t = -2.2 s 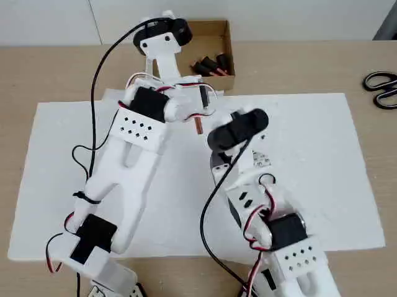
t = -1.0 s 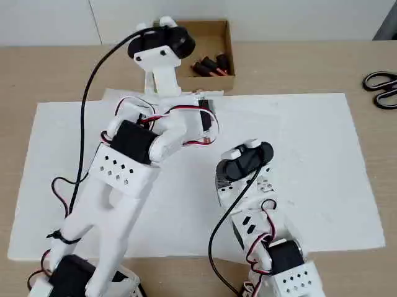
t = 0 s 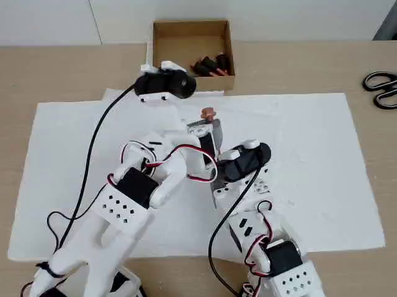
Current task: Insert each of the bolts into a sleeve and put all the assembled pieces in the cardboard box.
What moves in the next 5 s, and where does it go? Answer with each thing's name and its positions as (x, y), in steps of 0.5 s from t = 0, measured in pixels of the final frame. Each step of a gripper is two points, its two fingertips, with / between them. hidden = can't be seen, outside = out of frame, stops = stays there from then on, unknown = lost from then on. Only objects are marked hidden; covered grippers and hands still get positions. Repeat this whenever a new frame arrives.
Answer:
reddish-brown bolt: (208, 123) (213, 127) (216, 132) (220, 138) (222, 143) (222, 146) (222, 151) (221, 155) (221, 158) (221, 166) (223, 141)
left gripper: (207, 120)/(218, 119) (212, 124)/(223, 124) (215, 129)/(226, 129) (218, 134)/(230, 136) (220, 139)/(232, 141) (220, 142)/(232, 145) (220, 146)/(232, 149) (219, 150)/(231, 153) (219, 153)/(231, 157) (199, 143)/(226, 147) (173, 140)/(208, 143)
right gripper: (214, 170)/(227, 165) (216, 171)/(229, 166) (216, 171)/(229, 166) (216, 171)/(229, 166) (216, 171)/(230, 166) (216, 171)/(229, 166) (216, 171)/(229, 166) (216, 171)/(229, 167) (215, 172)/(228, 168) (214, 172)/(227, 168) (216, 145)/(229, 141)

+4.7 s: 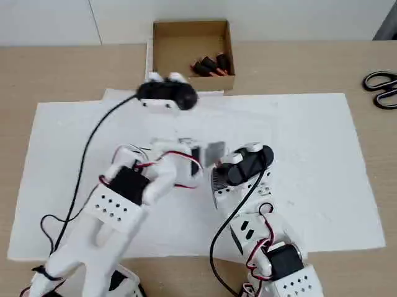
reddish-brown bolt: (221, 170) (224, 122) (227, 75) (219, 38) hidden hidden hidden (202, 73) stops
left gripper: (192, 139)/(225, 143) (161, 140)/(196, 143) (130, 141)/(168, 143) (105, 143)/(145, 144) (106, 146)/(145, 147) (106, 147)/(146, 148) (105, 141)/(145, 143) (95, 121)/(138, 124) (99, 150)/(142, 156) (99, 178)/(141, 187) (88, 198)/(129, 206)
right gripper: (214, 172)/(227, 168) (217, 127)/(230, 123) (220, 82)/(233, 79) (213, 48)/(226, 45) (201, 57)/(214, 53) (192, 64)/(206, 59) (190, 56)/(211, 50) (208, 14)/(233, 7) (244, 69)/(274, 62) (276, 135)/(309, 128) (281, 197)/(313, 192)

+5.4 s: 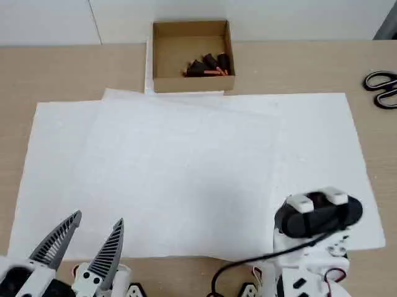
left gripper: (80, 211)/(122, 218) (97, 201)/(136, 208) (113, 192)/(150, 198) (127, 184)/(161, 190) stops
right gripper: (280, 220)/(311, 215) (275, 207)/(305, 204) (269, 195)/(299, 193) (264, 185)/(294, 184) stops

